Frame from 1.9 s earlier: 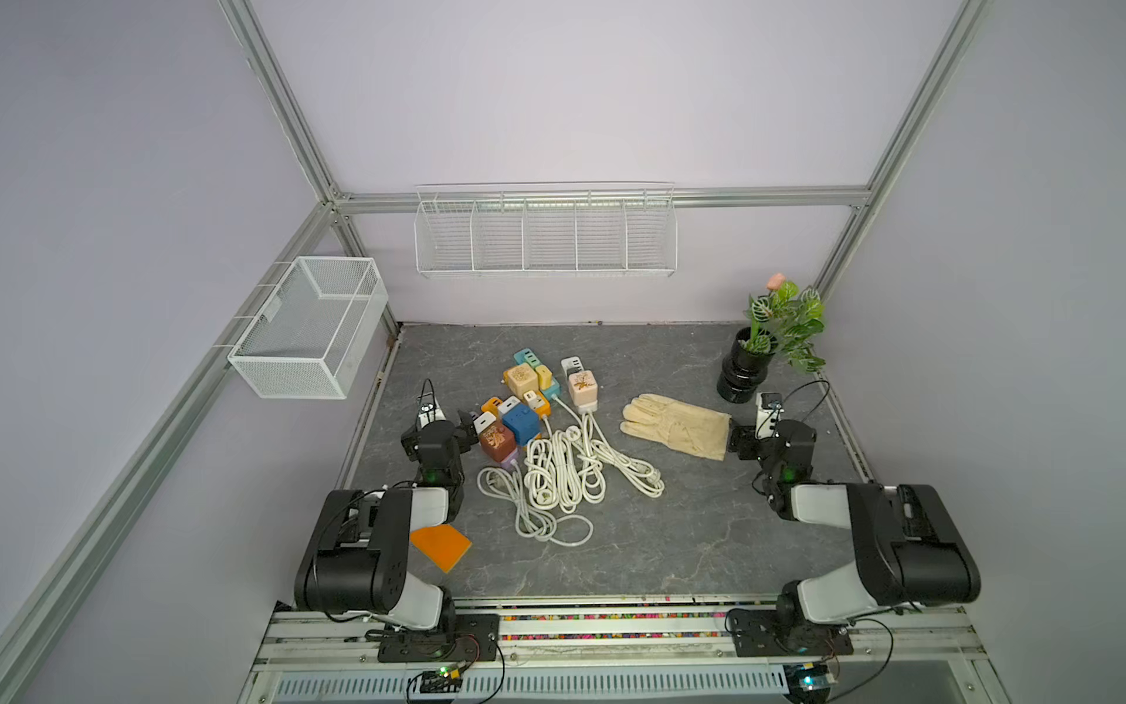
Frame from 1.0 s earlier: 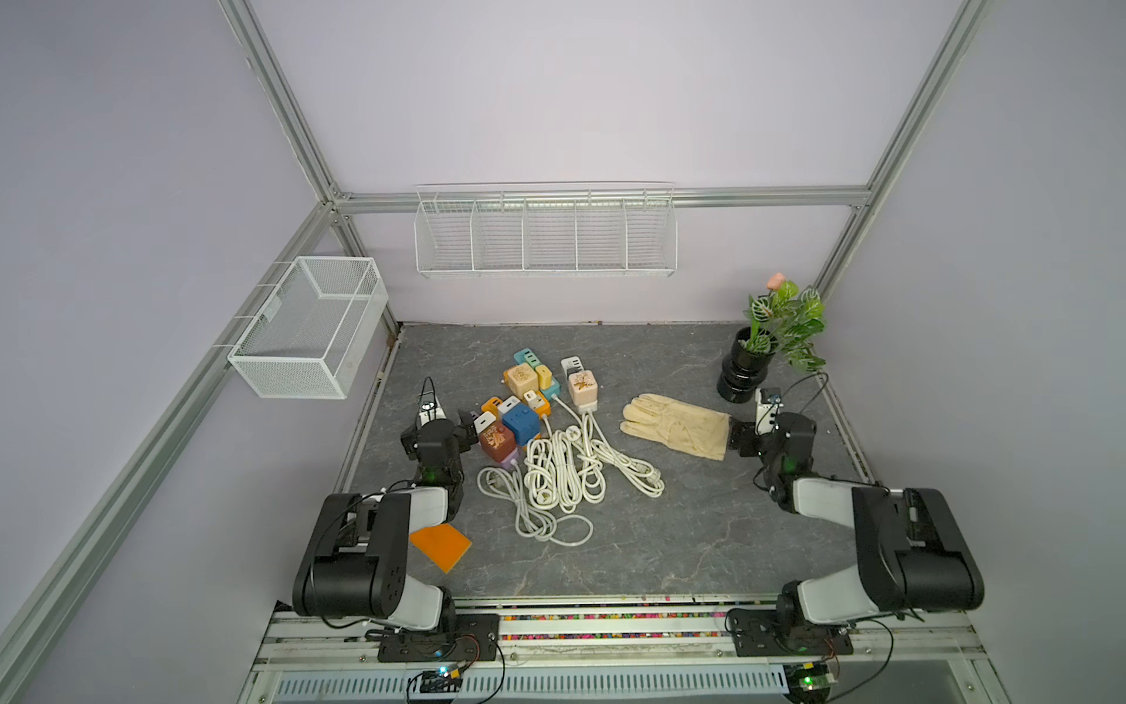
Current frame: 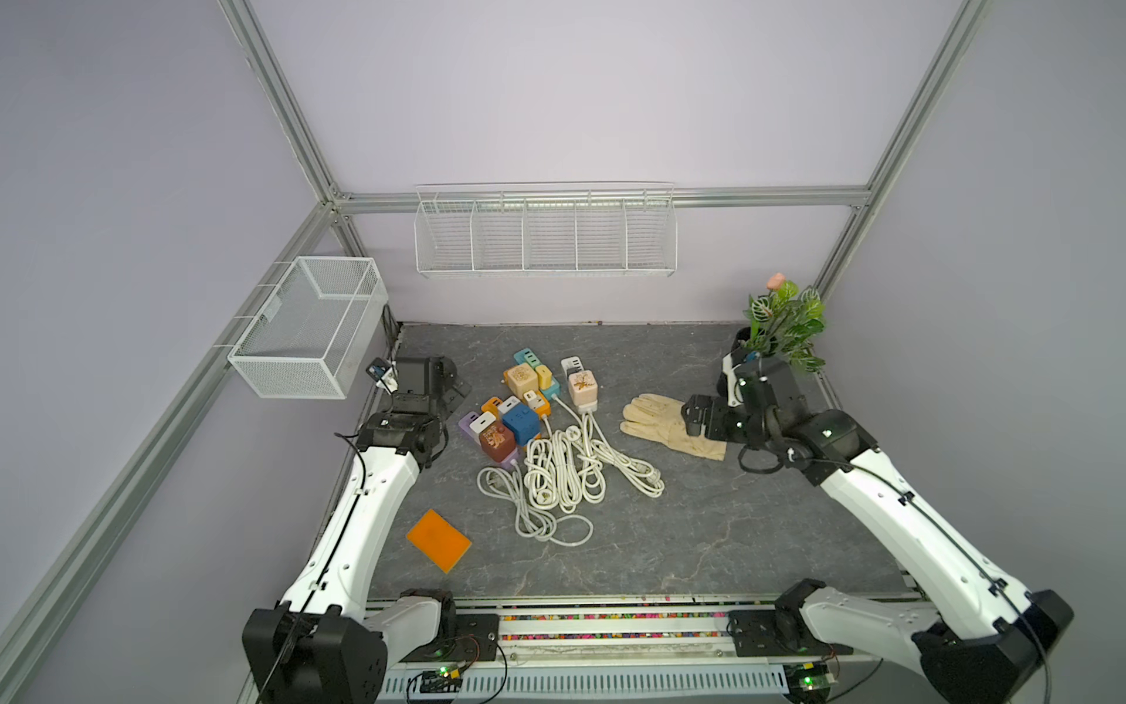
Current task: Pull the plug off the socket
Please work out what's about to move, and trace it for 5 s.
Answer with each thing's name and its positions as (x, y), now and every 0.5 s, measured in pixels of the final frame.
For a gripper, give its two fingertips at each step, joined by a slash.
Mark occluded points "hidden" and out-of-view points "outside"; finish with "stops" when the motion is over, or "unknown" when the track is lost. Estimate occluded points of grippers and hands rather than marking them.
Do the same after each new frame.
dark red cube adapter: (498, 442) (498, 442) (498, 442) (503, 446) (518, 457) (535, 468) stops
white charger plug: (484, 424) (484, 424) (484, 424) (488, 430) (500, 443) (514, 458) stops
purple power strip: (489, 440) (489, 440) (489, 440) (492, 444) (504, 455) (519, 468) stops
robot's left gripper: (417, 416)/(450, 379) (460, 468)/(484, 441) (454, 473)/(474, 446) (438, 485)/(456, 457) (459, 484)/(469, 453) (481, 468)/(484, 436) (491, 459)/(498, 430) (486, 467)/(496, 435) (496, 474)/(504, 447) (494, 486)/(501, 464) (494, 486)/(500, 465)
robot's right gripper: (684, 409)/(730, 415) (577, 504)/(610, 483) (523, 537)/(548, 513) (525, 536)/(533, 527) (603, 522)/(606, 518) (629, 527)/(654, 502) (586, 487)/(616, 452) (554, 480)/(580, 443) (545, 477)/(569, 439) (534, 484)/(554, 446) (525, 487)/(540, 452)

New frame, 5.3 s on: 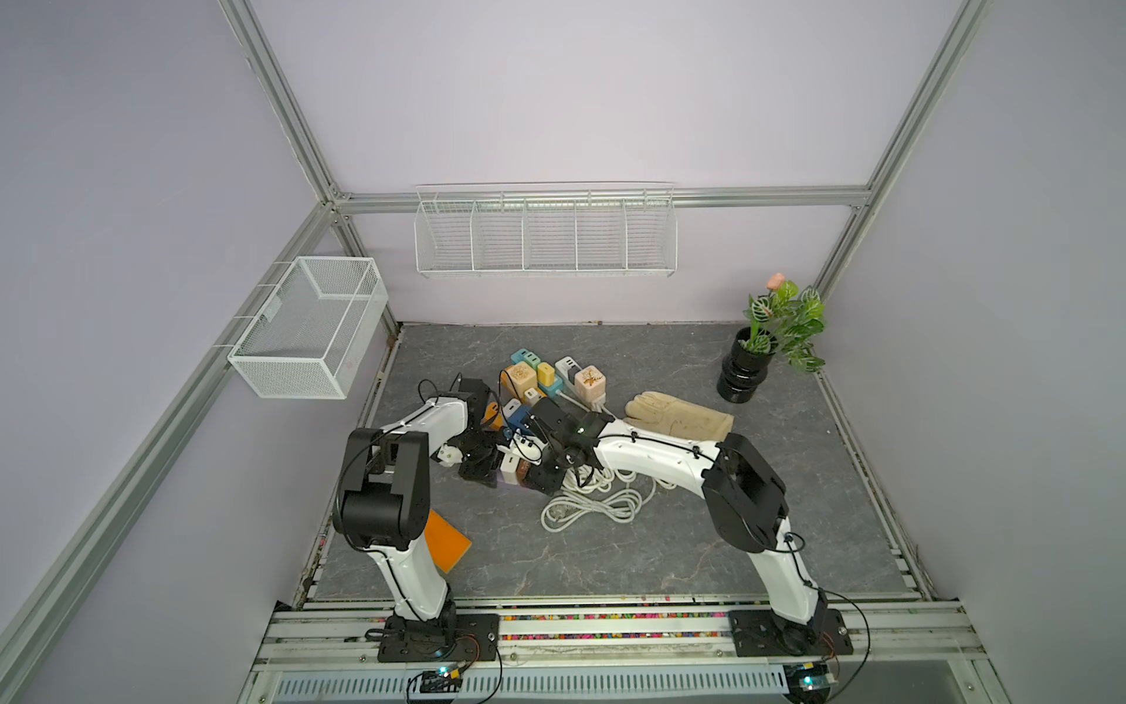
dark red cube adapter: (531, 470) (531, 470) (518, 497) (505, 524) (494, 546) (491, 550) (495, 545) (500, 538) stops
robot's right gripper: (529, 485)/(541, 457) (530, 485)/(539, 459) (525, 480)/(536, 454) (527, 492)/(541, 469) (483, 555)/(500, 533) (478, 558)/(497, 544) (481, 552)/(501, 542) (485, 550)/(515, 532) (502, 540)/(533, 515) (526, 499)/(556, 461) (504, 492)/(524, 450)

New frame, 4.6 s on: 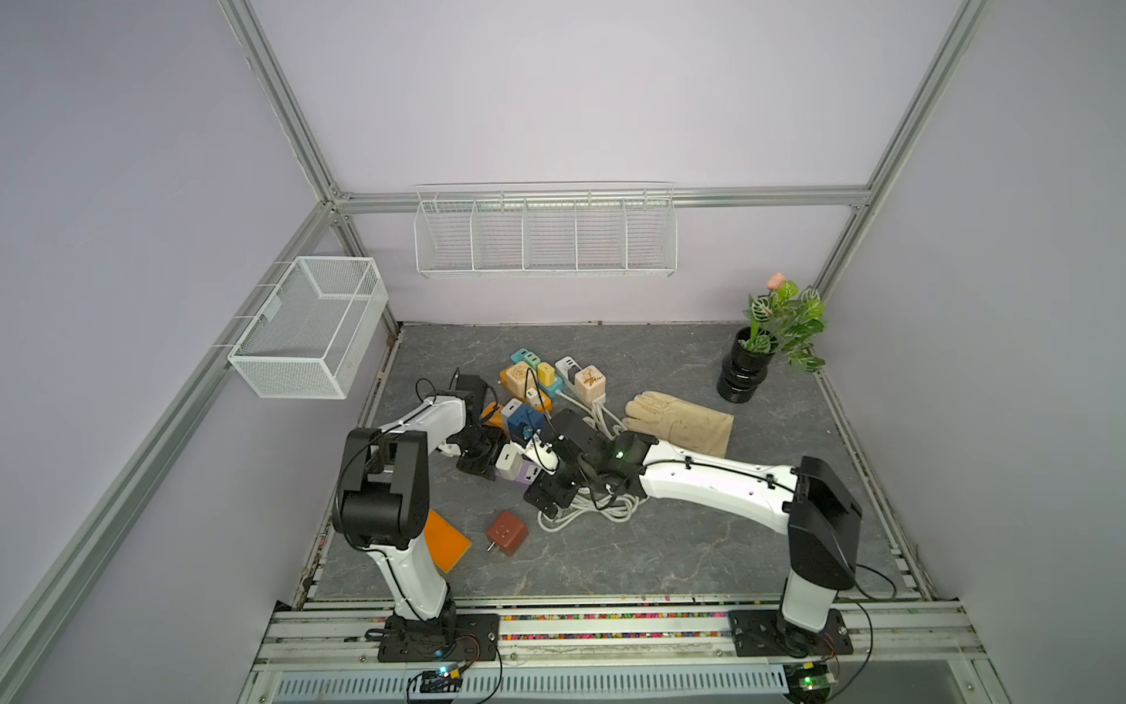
white charger plug: (509, 459) (507, 461) (506, 463) (505, 465) (505, 467) (512, 477) (528, 522) (521, 557) (516, 552) stops
robot's right gripper: (527, 499)/(553, 459) (503, 486)/(523, 445) (499, 474)/(512, 447) (500, 473)/(511, 449) (500, 467)/(513, 446) (509, 479)/(524, 459) (537, 535)/(553, 519) (516, 552)/(533, 542) (507, 548)/(535, 536) (520, 545)/(553, 527) (567, 512)/(598, 489)

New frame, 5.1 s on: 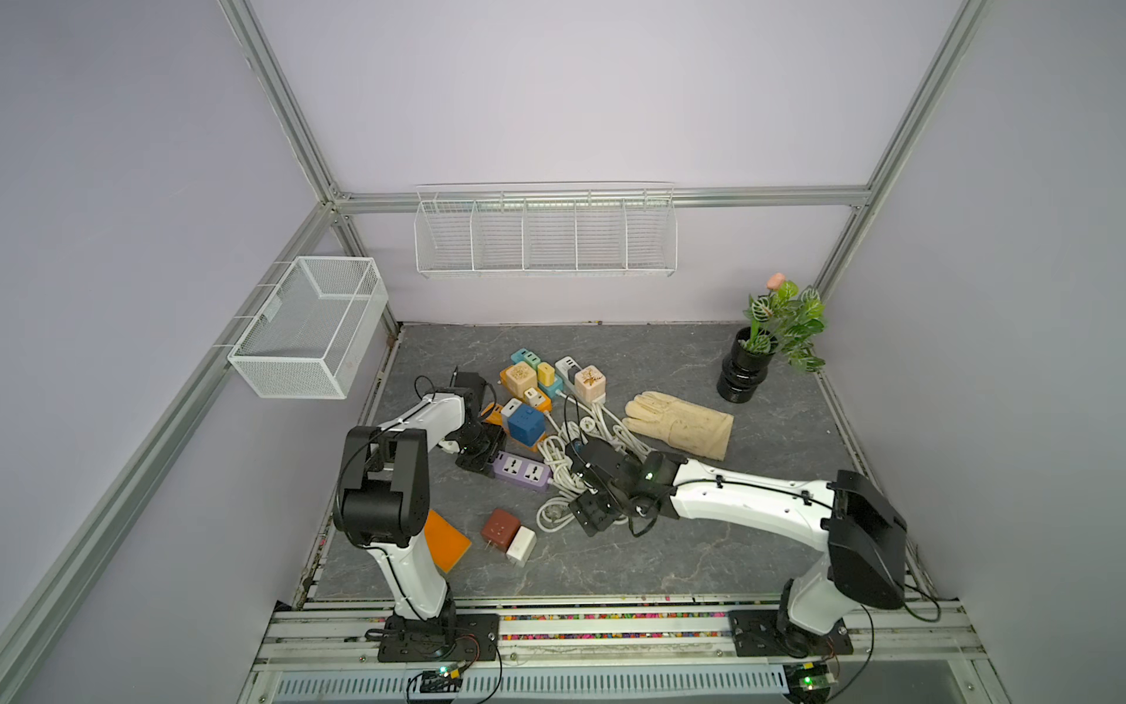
purple power strip: (510, 466) (516, 464) (521, 462) (545, 453) (606, 451) (642, 474) (647, 484) (644, 490) (647, 493) (663, 502) (686, 504)
robot's left gripper: (493, 476)/(502, 455) (493, 475)/(502, 455) (499, 472)/(508, 451) (519, 462)/(528, 440) (581, 454)/(588, 431) (620, 484)/(626, 462) (622, 490)/(628, 468) (620, 497)/(626, 474) (619, 504)/(626, 474) (616, 515)/(627, 473) (590, 477)/(603, 435)
robot's right gripper: (577, 515)/(607, 488) (583, 524)/(600, 493) (599, 515)/(604, 505) (630, 503)/(636, 493) (701, 481)/(711, 472) (716, 485)/(754, 457) (710, 491)/(759, 512) (716, 499)/(744, 538) (718, 505)/(731, 526) (757, 509)/(766, 517) (805, 506)/(815, 514)

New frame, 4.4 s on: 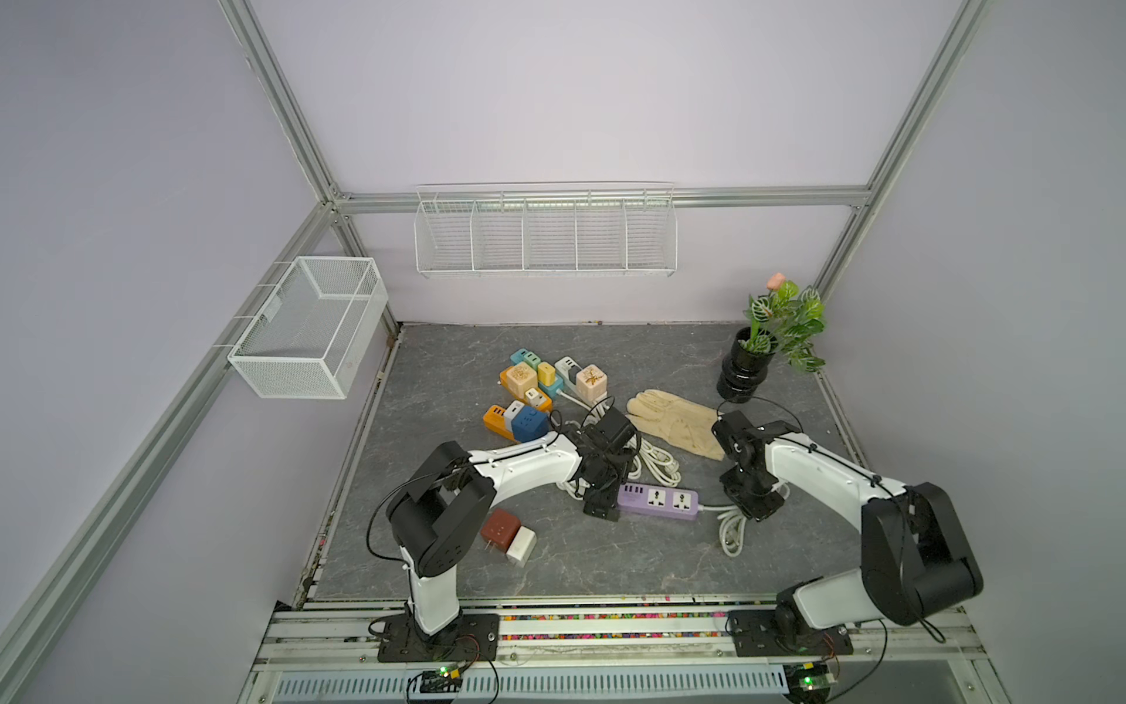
purple power strip: (658, 502) (681, 504) (705, 506) (728, 509) stops
light grey charger plug: (514, 412) (514, 412) (514, 412) (514, 412) (514, 412) (514, 412) (514, 412) (514, 412) (514, 412) (512, 415) (504, 433)
beige work glove: (681, 422) (681, 422) (681, 422) (681, 422) (676, 413) (671, 403) stops
robot's left gripper: (617, 516)/(629, 473) (601, 485)/(614, 443) (522, 442)/(533, 401) (458, 438)/(470, 398) (463, 440)/(476, 404) (465, 440)/(477, 404) (465, 439)/(476, 402) (477, 426)/(488, 389) (491, 433)/(503, 402) (492, 435)/(501, 413) (484, 457)/(492, 438)
robot's right gripper: (745, 506)/(754, 515) (802, 512)/(812, 521) (814, 498)/(828, 508) (771, 467)/(808, 485) (704, 440)/(730, 447) (683, 419)/(700, 427) (665, 404)/(688, 412) (633, 404)/(678, 402) (616, 434)/(660, 422) (615, 444)/(658, 429) (597, 461)/(632, 435)

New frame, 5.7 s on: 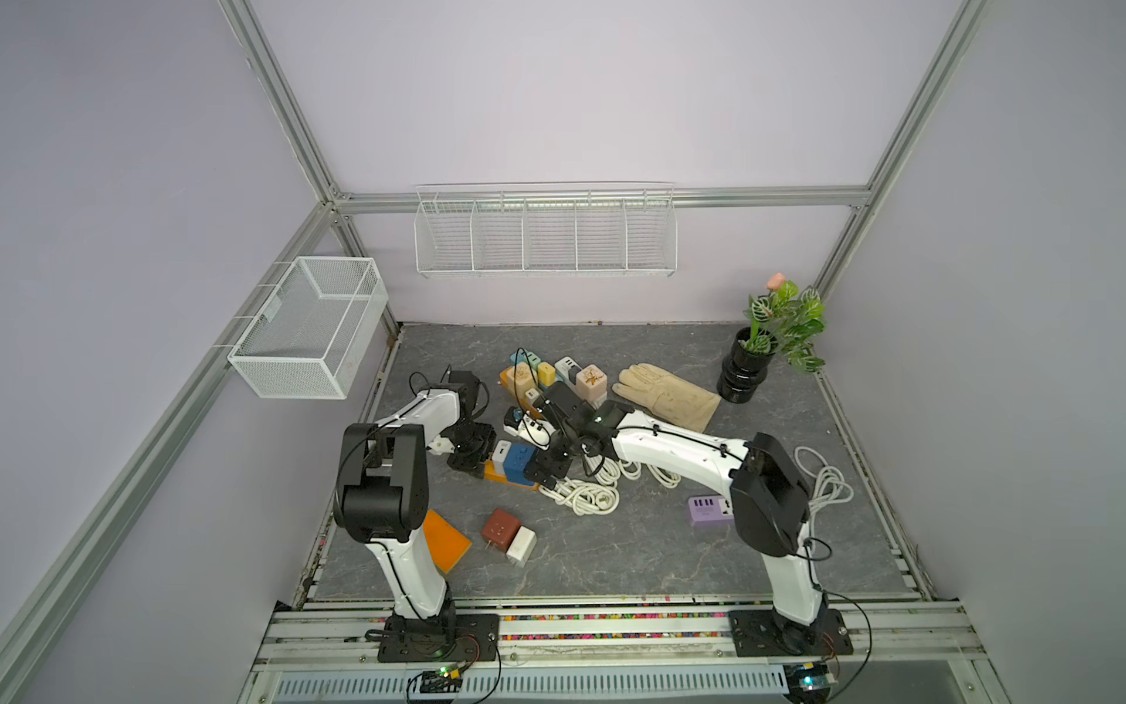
blue cube adapter: (521, 463) (521, 463) (521, 463) (521, 463) (517, 463) (558, 491) (552, 535) (547, 539) (553, 540) (557, 534) (559, 526)
robot's right gripper: (528, 477)/(547, 438) (520, 484)/(534, 451) (522, 479)/(532, 455) (521, 477)/(532, 453) (516, 474)/(530, 454) (555, 502)/(574, 485) (546, 538)/(567, 530) (540, 541)/(561, 534) (547, 549)/(580, 539) (556, 544)/(591, 528) (561, 532)/(590, 516)

